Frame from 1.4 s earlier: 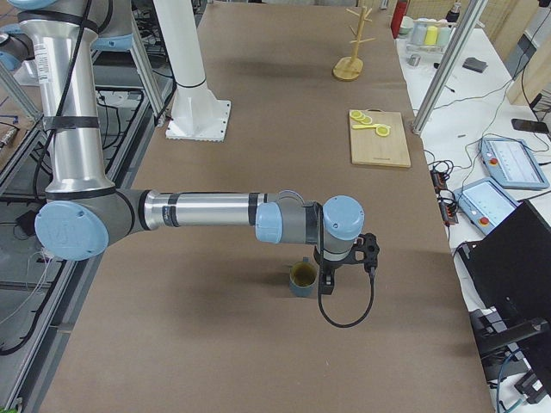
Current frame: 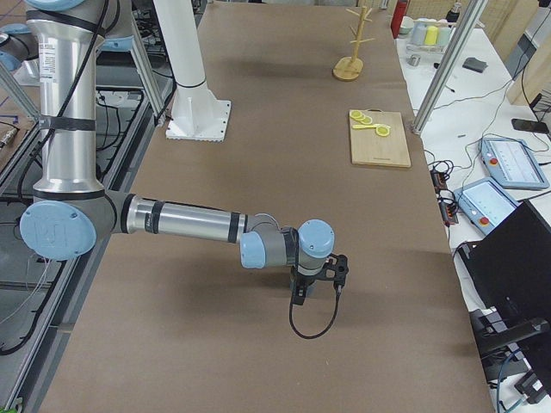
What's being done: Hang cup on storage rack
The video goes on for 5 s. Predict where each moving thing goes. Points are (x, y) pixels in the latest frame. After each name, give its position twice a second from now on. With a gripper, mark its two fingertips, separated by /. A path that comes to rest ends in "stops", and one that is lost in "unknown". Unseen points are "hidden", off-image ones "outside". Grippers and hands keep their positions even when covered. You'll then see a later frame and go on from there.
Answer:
dark teal cup: (303, 279) (310, 272) (317, 264) (330, 229) (349, 166) (354, 115) (321, 96) (312, 97) (308, 101) (309, 104) (309, 107)
robot's right gripper: (303, 269)/(298, 297) (301, 269)/(297, 295) (305, 272)/(304, 281) (341, 251)/(341, 253) (383, 176)/(383, 177) (357, 110)/(357, 111) (324, 94)/(324, 95) (311, 97)/(312, 98) (312, 101)/(312, 102) (310, 102)/(312, 105) (316, 86)/(323, 99)

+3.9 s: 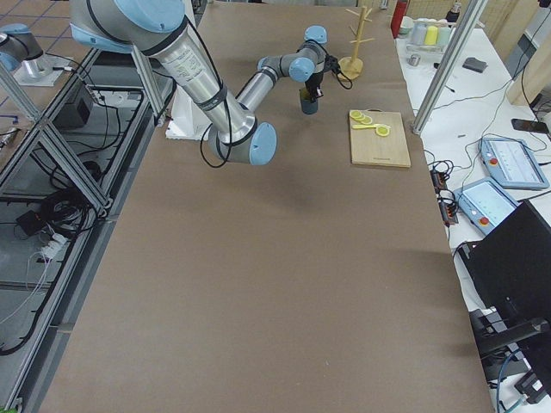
robot's left gripper: outside outside outside outside outside (327, 36)/(314, 36) (325, 71)/(310, 72) (319, 82)/(304, 82) (313, 93)/(297, 94) (313, 97)/(298, 98) (307, 100)/(304, 100)
robot's right gripper: (312, 101)/(312, 102) (311, 103)/(312, 104) (313, 90)/(320, 101) (334, 83)/(340, 100) (348, 106)/(353, 125) (354, 119)/(359, 138) stops

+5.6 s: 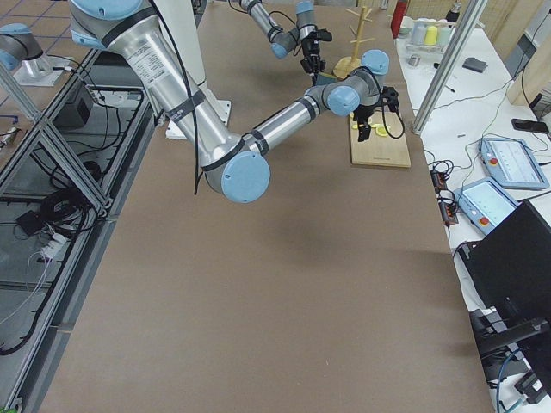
dark teal cup: (325, 86) (345, 56) (358, 39) (366, 30) (374, 21) (379, 18) (379, 20) (377, 21) (373, 22) (368, 21) (367, 21)
robot's left gripper: (318, 82)/(315, 82) (340, 56)/(339, 54) (341, 33)/(341, 29) (347, 22)/(348, 17) (364, 18)/(365, 13) (370, 19)/(372, 14) (370, 20)/(371, 15) (368, 20)/(369, 16) (366, 20)/(367, 15) (359, 21)/(361, 17) (352, 26)/(354, 22)
robot's right gripper: (355, 121)/(360, 140) (363, 121)/(367, 141) (373, 130)/(377, 151) (379, 140)/(381, 161) stops

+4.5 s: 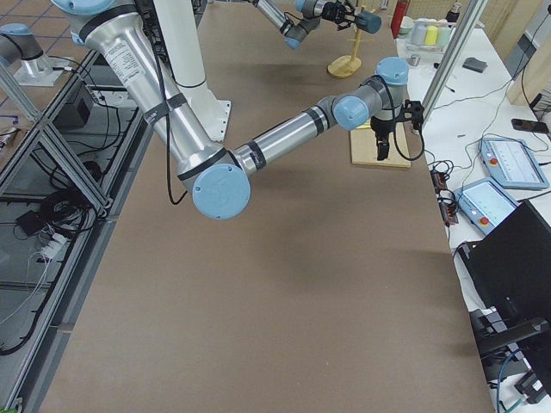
robot's left gripper: (360, 21)/(361, 16) (353, 26)/(355, 22) (353, 21)/(355, 16) (356, 17)/(358, 12) (356, 18)/(358, 14) (357, 19)/(359, 15) (355, 24)/(361, 11) (351, 22)/(360, 3) (342, 13)/outside outside outside
robot's right gripper: (378, 137)/(380, 158) (378, 138)/(380, 160) (378, 139)/(380, 160) (377, 139)/(379, 160) (376, 139)/(378, 160) (376, 139)/(378, 160) (375, 138)/(378, 159) (375, 138)/(378, 159) (374, 141)/(376, 162) (371, 154)/(372, 175) (371, 170)/(372, 191)

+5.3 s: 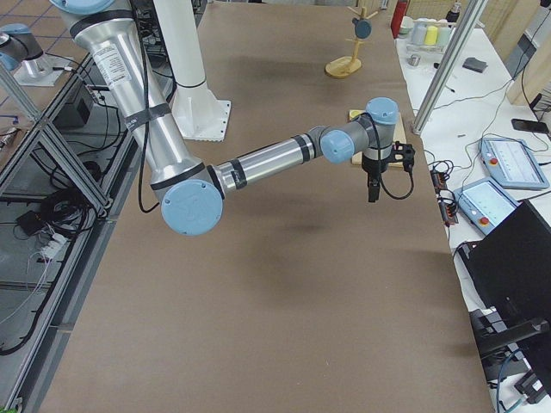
robot's right gripper: (371, 179)/(372, 200) (370, 194)/(371, 216) (354, 230)/(354, 256) (327, 262)/(323, 292) (314, 274)/(307, 304) (315, 272)/(308, 303) (314, 272)/(306, 302) (313, 272)/(305, 302) (315, 270)/(307, 300) (323, 254)/(315, 283) (326, 245)/(317, 273)

